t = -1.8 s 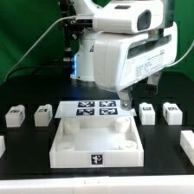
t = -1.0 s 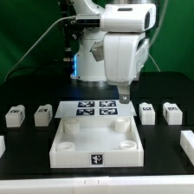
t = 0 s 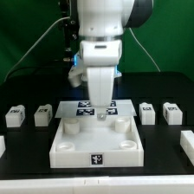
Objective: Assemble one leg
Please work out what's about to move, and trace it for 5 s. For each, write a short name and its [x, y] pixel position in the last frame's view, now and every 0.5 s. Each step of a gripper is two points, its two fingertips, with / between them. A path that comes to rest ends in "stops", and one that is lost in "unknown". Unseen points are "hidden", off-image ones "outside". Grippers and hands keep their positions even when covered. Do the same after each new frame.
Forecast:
white square tabletop: [97, 142] [97, 142] [94, 144] [94, 144] [99, 145] [121, 153] [141, 157] [149, 159] stops
gripper: [104, 114]/[103, 103] [97, 129]/[98, 116] [98, 123]/[98, 121] [97, 123]/[98, 122] [98, 123]/[98, 122] [121, 130]/[121, 129] [140, 136]/[140, 135] [140, 136]/[140, 135] [142, 143]/[137, 129] stops

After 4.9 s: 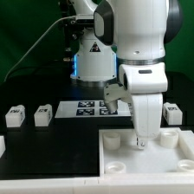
white table leg: [172, 114] [172, 114] [172, 114] [172, 114] [172, 114] [172, 114] [172, 114] [172, 114] [174, 114] [176, 114] [177, 111]
gripper: [142, 144]/[137, 128] [146, 123]/[155, 110] [169, 113]/outside [167, 114]/outside [165, 104]/outside [167, 107]/outside [167, 107]/outside [163, 108]/[191, 107] [167, 108]/[187, 107] [171, 108]/[183, 107] [171, 108]/[183, 107]

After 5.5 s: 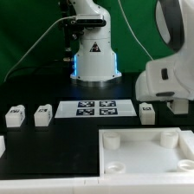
white table leg: [177, 104] [177, 84] [178, 78] [183, 81] [187, 85] [189, 99] [188, 121] [186, 138] [189, 143] [189, 148] [190, 148]
gripper: [172, 98]/[185, 97] [167, 74]/[183, 72] [167, 69]/[184, 67] [170, 71]/[187, 68] [179, 76]/outside [180, 77]/outside [178, 106]/outside [174, 124]/[192, 121] [179, 128]/outside [179, 134]/outside [178, 135]/outside

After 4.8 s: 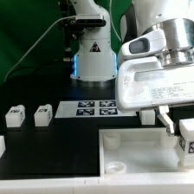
gripper: [179, 135]/outside [178, 135]/outside [167, 136]/outside [167, 136]/outside [167, 132]/outside [169, 115]/outside [163, 125]/outside [171, 133]/outside [179, 132]/outside [182, 132]/outside [179, 131]/outside

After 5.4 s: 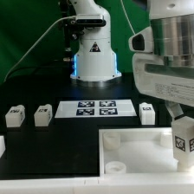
white table leg: [186, 147] [189, 147] [192, 148] [192, 148] [189, 147] [187, 147] [188, 148] [189, 148] stops
gripper: [183, 128]/outside outside [192, 126]/outside [173, 128]/outside [162, 137]/outside [175, 136]/outside [180, 135]/outside [192, 136]/outside [180, 134]/outside [168, 138]/outside [177, 138]/outside

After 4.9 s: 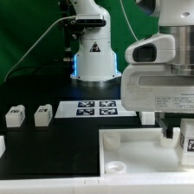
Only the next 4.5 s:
gripper: [172, 138]/outside [182, 136]/outside [184, 136]/outside [185, 135]/outside [174, 135]/outside [169, 138]/outside [181, 137]/outside [184, 137]/outside [192, 137]/outside [178, 136]/outside

